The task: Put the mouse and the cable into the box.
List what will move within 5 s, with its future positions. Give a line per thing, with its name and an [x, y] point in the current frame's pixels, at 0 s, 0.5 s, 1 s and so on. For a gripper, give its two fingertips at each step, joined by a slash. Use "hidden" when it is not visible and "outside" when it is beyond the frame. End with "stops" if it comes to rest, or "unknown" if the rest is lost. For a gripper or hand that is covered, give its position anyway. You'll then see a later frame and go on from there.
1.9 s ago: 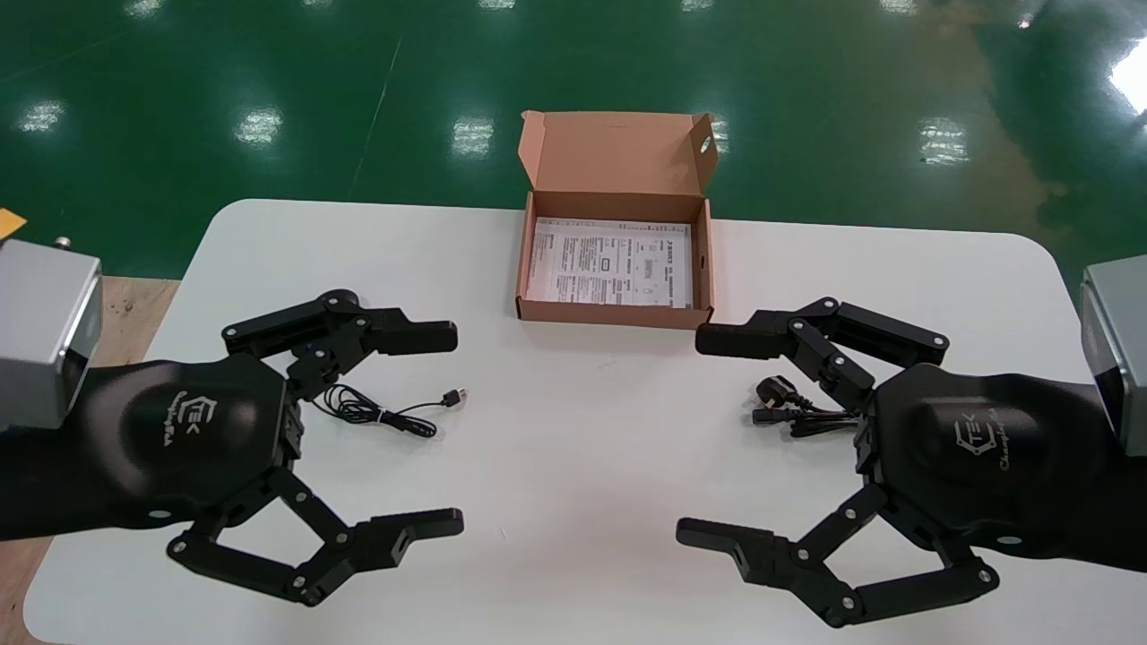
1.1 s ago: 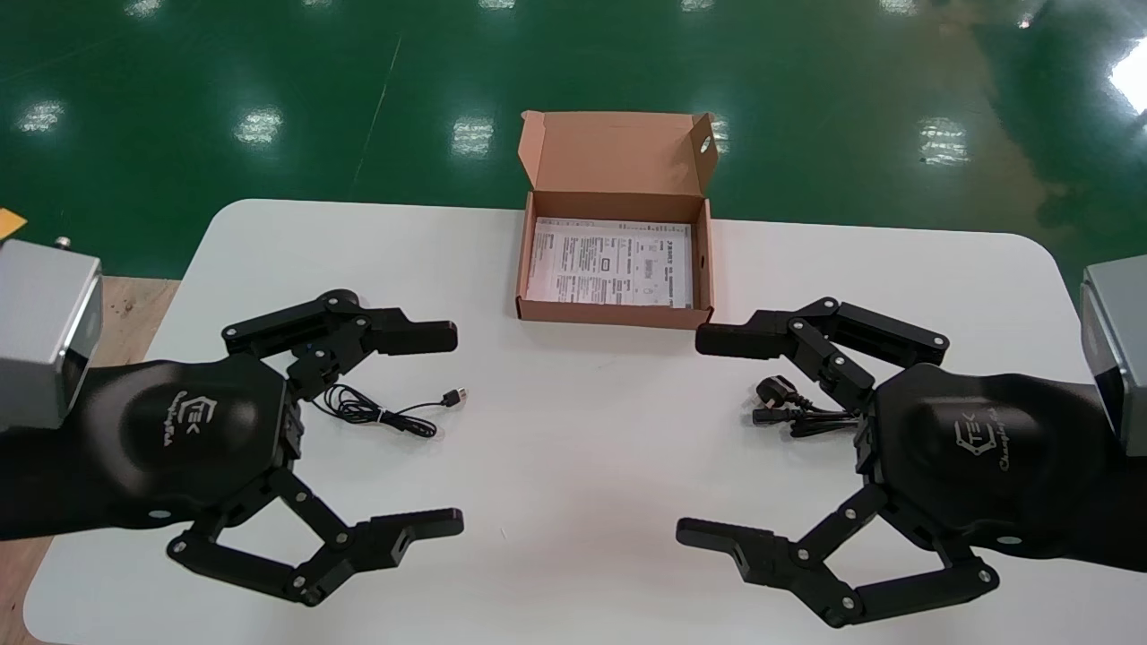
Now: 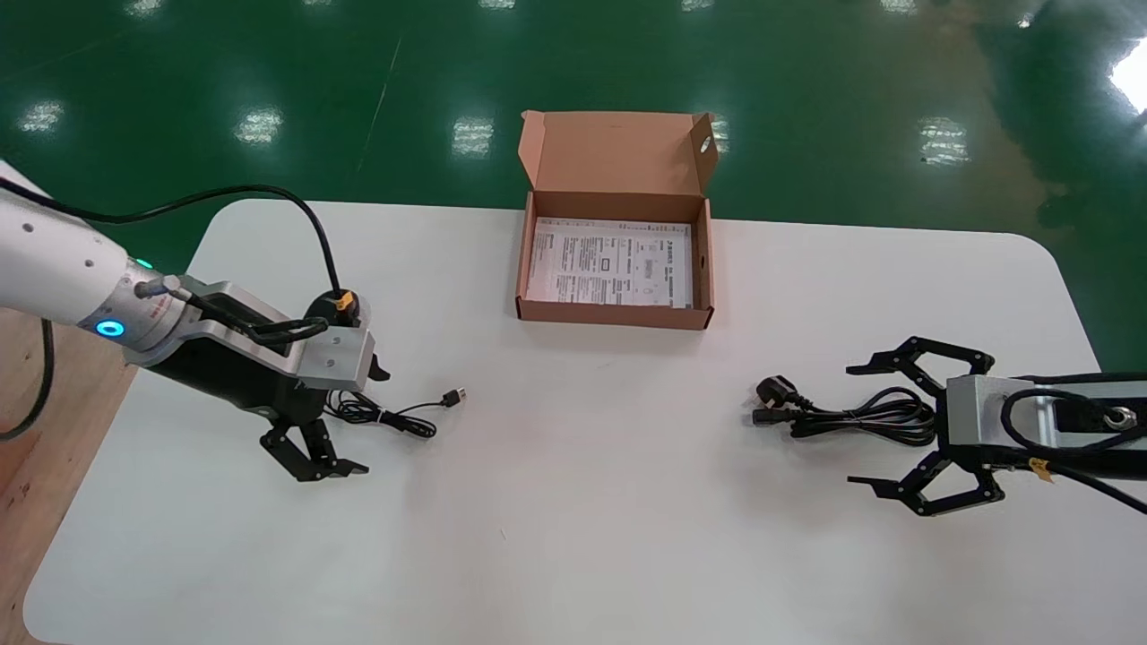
black wired mouse: [335, 315] [335, 315] [335, 315] [335, 315] [335, 315] hidden [421, 124] [534, 4] [452, 77] [491, 106] [566, 190]
black power cable: [848, 412] [848, 412] [848, 412] [848, 412] [847, 411] [847, 394] [754, 244] [608, 176] [617, 233] [620, 274] [621, 273]
robot's left gripper: [367, 459]/[388, 386] [373, 441]/[390, 373] [375, 437]/[391, 371] [378, 435]/[392, 375] [385, 425]/[394, 388] [391, 396]/[393, 384] [409, 146]/[407, 138] outside outside outside [607, 96]/[605, 87]
robot's right gripper: [858, 457]/[857, 374] [875, 451]/[874, 376] [874, 445]/[873, 373] [870, 441]/[869, 378] [863, 427]/[863, 391] [860, 403]/[860, 391] [786, 235]/[787, 230] [640, 183]/[640, 178] [631, 225]/[631, 221] [650, 218]/[650, 208] [807, 149]/[816, 110]

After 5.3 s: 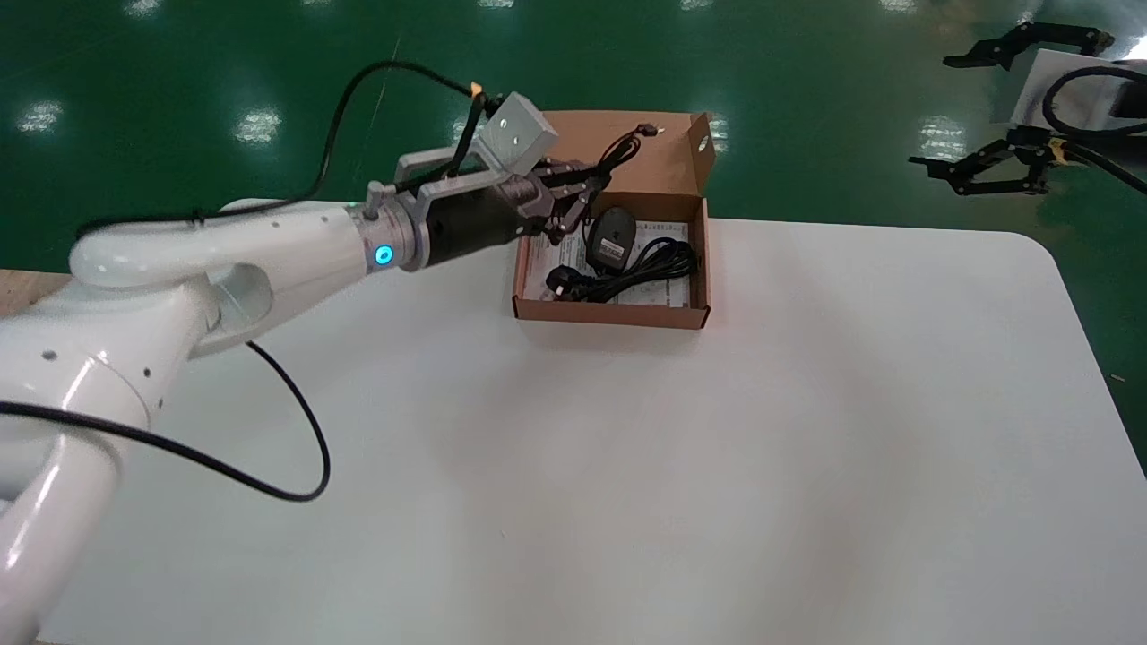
robot's left gripper: [614, 179]/[610, 174] [625, 233]/[620, 229] [624, 236]/[608, 224] [601, 242]/[567, 211] [552, 281]/[515, 219] [487, 397]/[467, 286] [435, 544]/[437, 386] [438, 534]/[438, 379] [440, 526]/[439, 373] stops
robot's right gripper: [916, 150]/[936, 87] [969, 188]/[997, 104] [931, 198]/[965, 112] [851, 212]/[891, 126] [784, 256]/[824, 166] [729, 366]/[757, 255] [705, 519]/[713, 366] [706, 507]/[716, 358] [707, 497]/[718, 352] stops

